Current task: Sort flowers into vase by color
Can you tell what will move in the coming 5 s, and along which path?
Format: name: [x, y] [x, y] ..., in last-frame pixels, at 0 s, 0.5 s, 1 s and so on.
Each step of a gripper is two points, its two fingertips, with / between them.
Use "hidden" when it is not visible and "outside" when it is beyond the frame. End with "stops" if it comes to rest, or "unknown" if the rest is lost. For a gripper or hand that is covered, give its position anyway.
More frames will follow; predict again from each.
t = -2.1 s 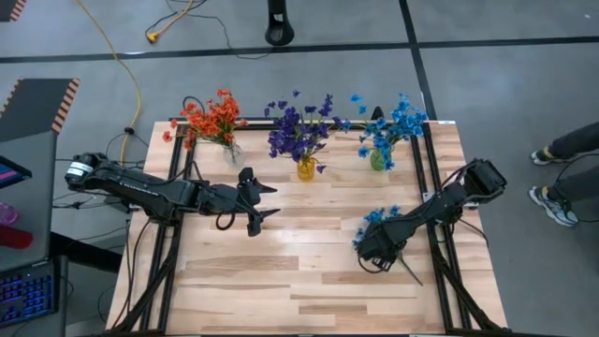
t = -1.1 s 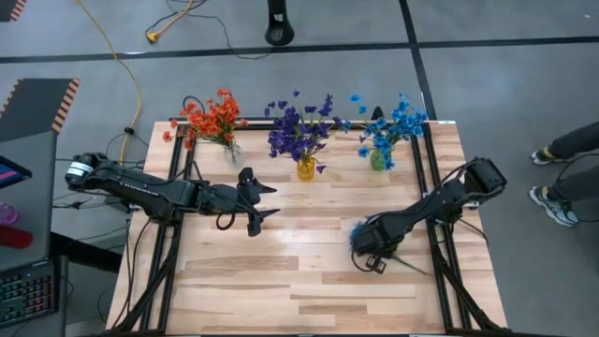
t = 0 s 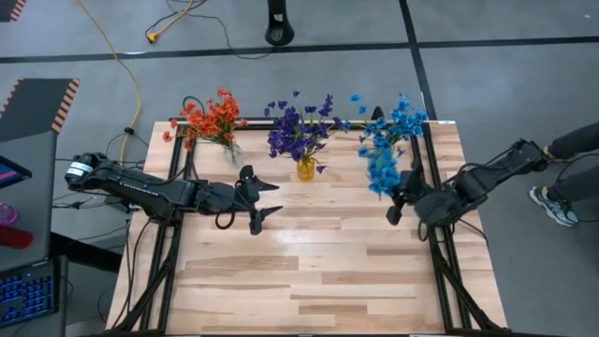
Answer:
blue flower sprig: [384, 175] [405, 162] [420, 149] [416, 148] [413, 147] [409, 143] [405, 137] [404, 135] [406, 139] [406, 142] [404, 144]
green glass vase: [378, 159] [378, 159] [378, 159] [378, 159] [378, 159] [378, 159] [379, 159] [381, 161] [385, 165] stops
spreading blue flower bunch: [387, 130] [387, 130] [387, 130] [387, 130] [387, 130] [387, 130] [387, 129] [390, 130] [396, 131] [400, 132] [401, 133]
robot's left gripper: [279, 189]/[282, 206] [279, 186]/[283, 203] [278, 181]/[283, 198] [277, 176]/[283, 193] stops
robot's right gripper: [376, 185]/[376, 184] [390, 169]/[391, 168] [407, 147]/[408, 147] [405, 148]/[406, 148] [400, 149]/[401, 149] [396, 138]/[397, 137] [392, 135]/[393, 135] [393, 137]/[394, 137] [395, 143]/[395, 143] [394, 150]/[396, 149] [390, 152]/[398, 148]

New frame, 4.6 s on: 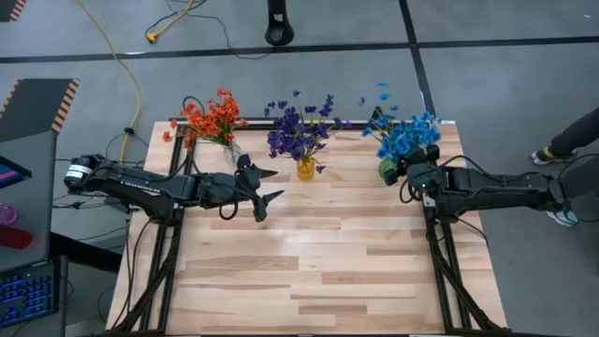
robot's left gripper: [278, 173]/[283, 190] [278, 173]/[283, 190] [278, 173]/[283, 190] [275, 170]/[281, 187] [253, 170]/[258, 188] [248, 183]/[249, 186] [235, 184]/[236, 184] [229, 180]/[229, 180] stops
robot's right gripper: [394, 150]/[396, 149] [389, 154]/[398, 149] [394, 161]/[404, 153] [400, 169]/[408, 161] [406, 174]/[408, 169] [389, 182]/[389, 180] [379, 188]/[379, 188] [377, 192]/[377, 191] [380, 184]/[380, 184] [375, 184]/[375, 184] [375, 185]/[375, 184]

